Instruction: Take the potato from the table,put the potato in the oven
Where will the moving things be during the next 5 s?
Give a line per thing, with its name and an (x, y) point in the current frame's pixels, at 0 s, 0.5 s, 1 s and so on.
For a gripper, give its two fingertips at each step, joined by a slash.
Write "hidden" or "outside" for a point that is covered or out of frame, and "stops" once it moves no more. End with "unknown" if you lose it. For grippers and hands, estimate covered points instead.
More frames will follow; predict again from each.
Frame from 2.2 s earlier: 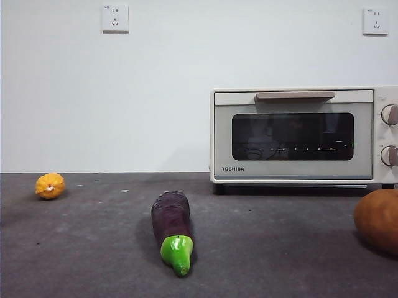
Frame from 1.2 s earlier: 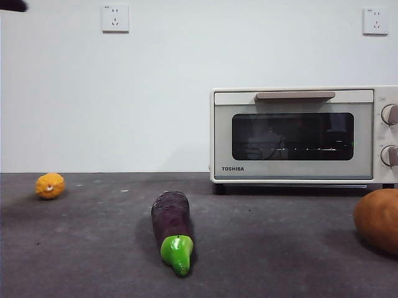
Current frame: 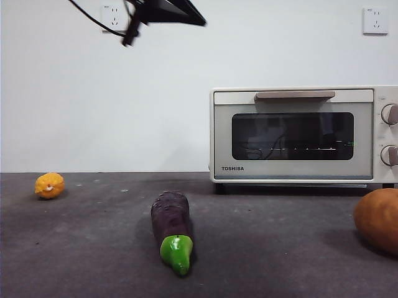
oven door with glass window: (294, 135) (294, 135) (294, 135) (294, 135) (294, 135) (294, 135) (295, 135) (300, 138) (302, 142) (305, 157) (308, 185)
left gripper: (205, 25)/(206, 23) (248, 49)/(250, 47) (260, 56)/(261, 54) (264, 67)/(266, 64) (273, 88)/(275, 86) (275, 93)/(278, 91) (281, 94)/(284, 92) (299, 108)/(303, 106) (298, 117)/(303, 115) (303, 148)/(307, 145) (302, 191)/(307, 189)

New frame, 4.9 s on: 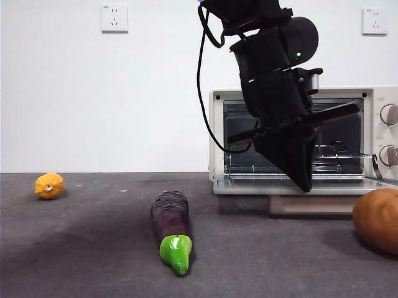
brown potato: (386, 222) (386, 222) (386, 222) (386, 222) (386, 222) (386, 222) (388, 222) (392, 222) (363, 157) (302, 114) (294, 116)
left gripper: (307, 192)/(311, 190) (287, 186)/(291, 184) (289, 144)/(293, 142) (289, 78)/(294, 76) outside outside outside outside outside outside outside
right gripper: outside outside outside outside outside (374, 154)/(397, 158) (365, 212)/(397, 213) (367, 240)/(397, 237) (330, 170)/(388, 167) (277, 123)/(322, 127) (272, 126)/(312, 129)

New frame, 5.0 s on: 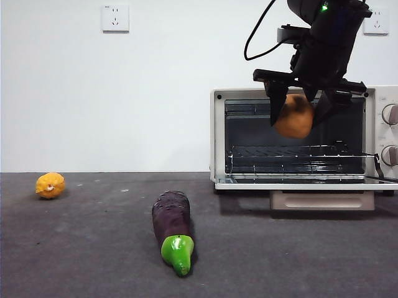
brown potato: (294, 116) (303, 122) (300, 133) (295, 138) stops
left gripper: outside outside outside outside outside (146, 37)/(150, 34) (174, 134)/(177, 132) (199, 154)/(201, 152) (203, 165)/(206, 163) (199, 178)/(202, 176) (207, 197)/(210, 194)
right gripper: (272, 126)/(312, 129) (282, 131)/(320, 135) (280, 141)/(316, 144) (276, 143)/(324, 149) (292, 68)/(352, 74) outside outside outside outside outside outside

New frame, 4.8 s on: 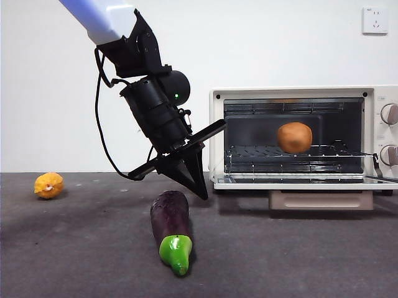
brown potato: (295, 138) (295, 138) (295, 138) (295, 138) (296, 137) (297, 133) (291, 129) (287, 134) stops
oven door with glass window: (308, 183) (308, 183) (308, 184) (308, 183) (309, 179) (310, 165) (304, 140) (297, 136) stops
left gripper: (205, 200)/(208, 197) (210, 193)/(213, 190) (213, 185)/(216, 183) (206, 191)/(208, 188) (215, 199)/(218, 196) (230, 190)/(232, 187) (238, 165)/(240, 161) (241, 150)/(242, 148) (213, 34)/(214, 31) outside outside

